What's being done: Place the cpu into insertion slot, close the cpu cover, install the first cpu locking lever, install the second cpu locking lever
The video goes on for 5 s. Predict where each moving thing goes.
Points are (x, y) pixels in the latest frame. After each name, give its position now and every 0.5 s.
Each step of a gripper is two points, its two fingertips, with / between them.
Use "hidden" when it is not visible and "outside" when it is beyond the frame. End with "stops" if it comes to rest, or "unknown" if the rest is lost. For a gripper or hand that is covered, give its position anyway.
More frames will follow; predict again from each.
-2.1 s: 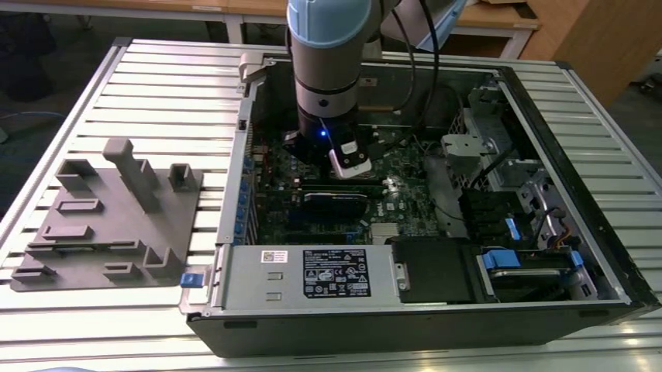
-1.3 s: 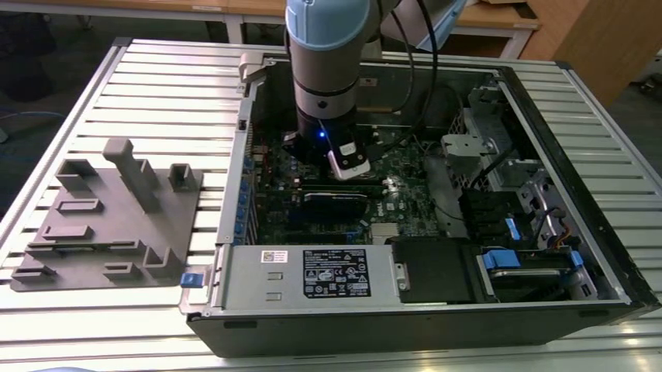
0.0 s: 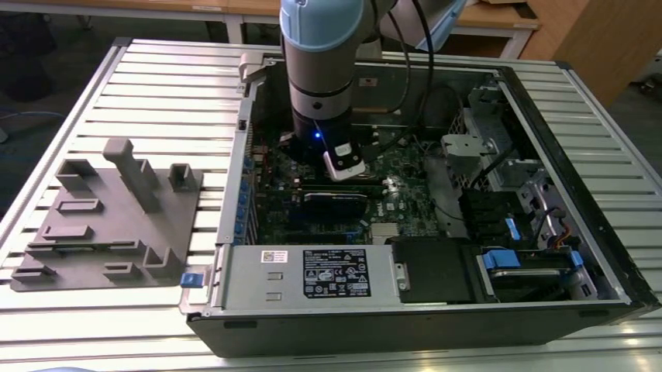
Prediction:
gripper: (325, 182)/(324, 182) (325, 183)/(324, 183) (325, 183)/(324, 183) (324, 183)/(324, 183) (325, 180)/(324, 180) (325, 175)/(325, 175) (325, 170)/(325, 170) (330, 170)/(330, 170) (343, 170)/(342, 170) (352, 169)/(352, 169) (353, 164)/(353, 164)

